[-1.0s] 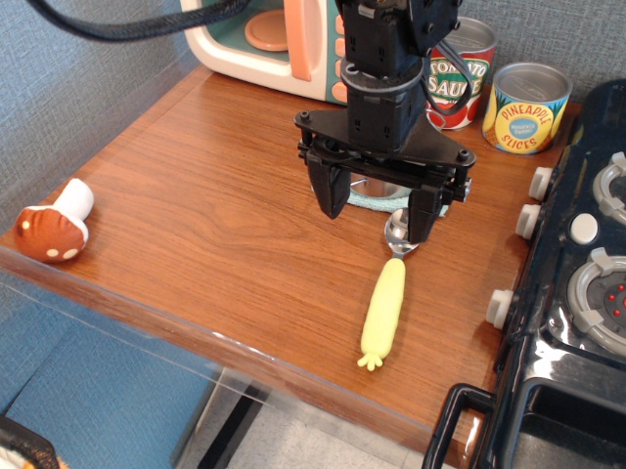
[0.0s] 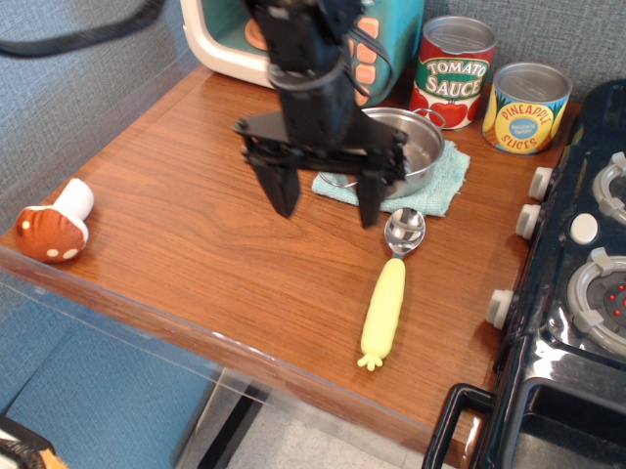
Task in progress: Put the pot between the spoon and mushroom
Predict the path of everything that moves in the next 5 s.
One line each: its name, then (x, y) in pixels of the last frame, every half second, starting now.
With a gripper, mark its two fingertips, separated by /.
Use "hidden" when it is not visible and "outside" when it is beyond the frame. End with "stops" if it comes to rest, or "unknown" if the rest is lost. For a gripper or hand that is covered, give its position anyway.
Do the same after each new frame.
small steel pot: (384, 153) (384, 153) (384, 153) (384, 153) (384, 153) (384, 153) (380, 153) (345, 135) (240, 173) (204, 229) (204, 245)
black robot gripper: (286, 216)/(369, 227) (346, 269)/(431, 284) (370, 243)/(453, 252) (430, 180)/(507, 189) (416, 153)/(486, 166) (417, 160)/(459, 169) (424, 164)/(440, 170) (387, 120)/(402, 125) (281, 159)/(298, 166) (246, 214)/(266, 221) (233, 227)/(265, 229)

